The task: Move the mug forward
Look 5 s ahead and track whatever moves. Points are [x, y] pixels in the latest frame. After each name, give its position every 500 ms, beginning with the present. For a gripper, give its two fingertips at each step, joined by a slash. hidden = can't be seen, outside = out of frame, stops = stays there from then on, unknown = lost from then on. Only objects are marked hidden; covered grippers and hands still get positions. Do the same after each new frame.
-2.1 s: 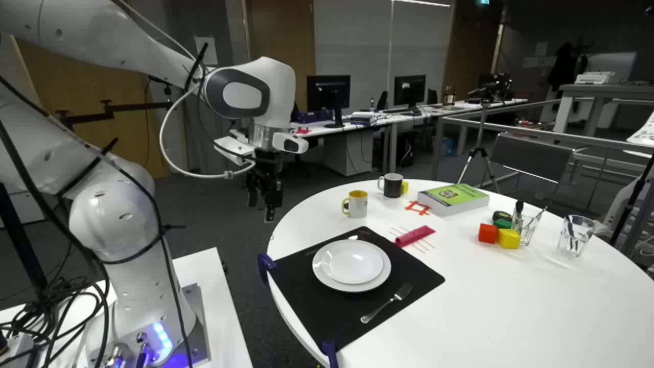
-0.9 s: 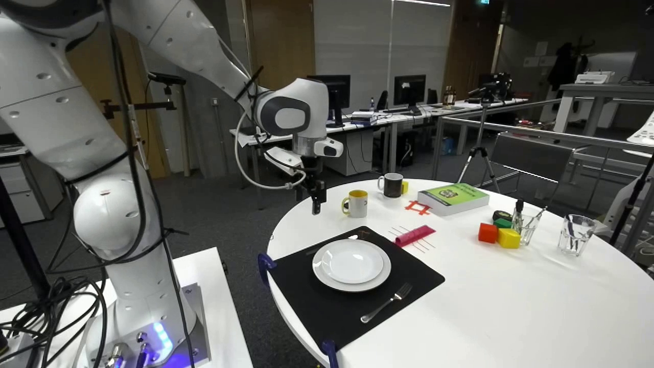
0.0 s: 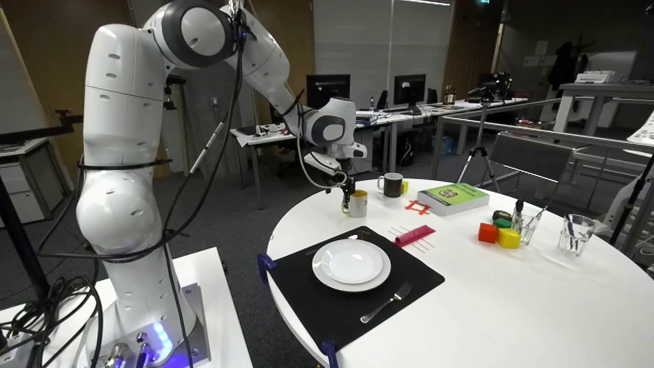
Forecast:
gripper: [346, 203]/[330, 194] [338, 199]/[322, 190] [332, 197]/[316, 187] [334, 197]/[317, 187] [342, 200]/[325, 192] [346, 199]/[330, 192] [350, 200]/[335, 192] [352, 203]/[339, 195] [354, 204]/[342, 196] [352, 204]/[347, 201] [351, 204]/[349, 202]

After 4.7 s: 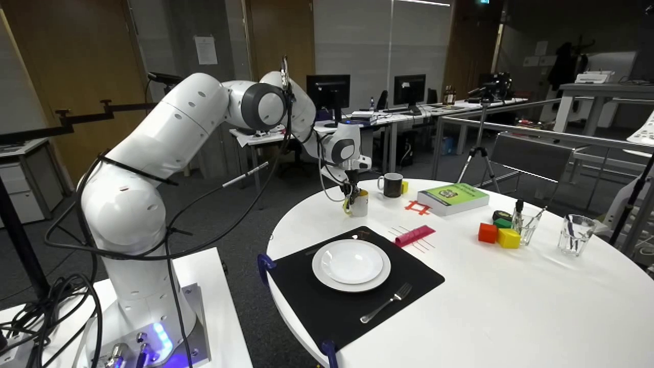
white and yellow mug: [358, 203] [356, 202] [349, 197] [341, 196] [333, 195] [328, 200] [324, 208] [322, 216] [318, 216] [315, 218] [313, 221]
gripper: [351, 204]/[349, 202] [350, 203]/[348, 202] [343, 198]/[341, 196] [332, 195]/[330, 193] [326, 195]/[323, 194] [318, 200]/[316, 198] [318, 204]/[315, 202] [314, 214]/[312, 213] [309, 214]/[308, 212] [306, 218]/[304, 216] [303, 222]/[302, 220]

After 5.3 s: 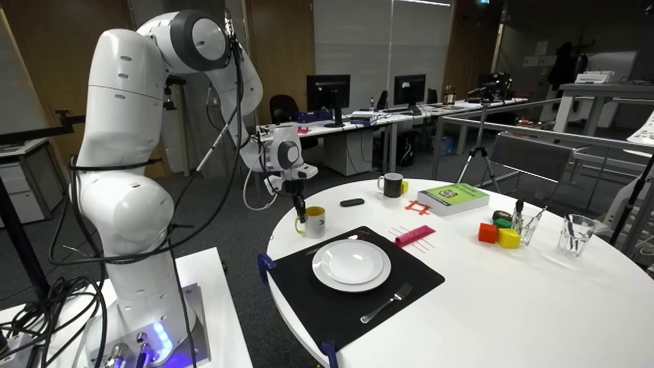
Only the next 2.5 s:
gripper: [304, 221]/[302, 218] [302, 218]/[296, 210] [293, 208]/[287, 199] [289, 192]/[281, 184] [290, 180]/[282, 173] [286, 182]/[274, 174]

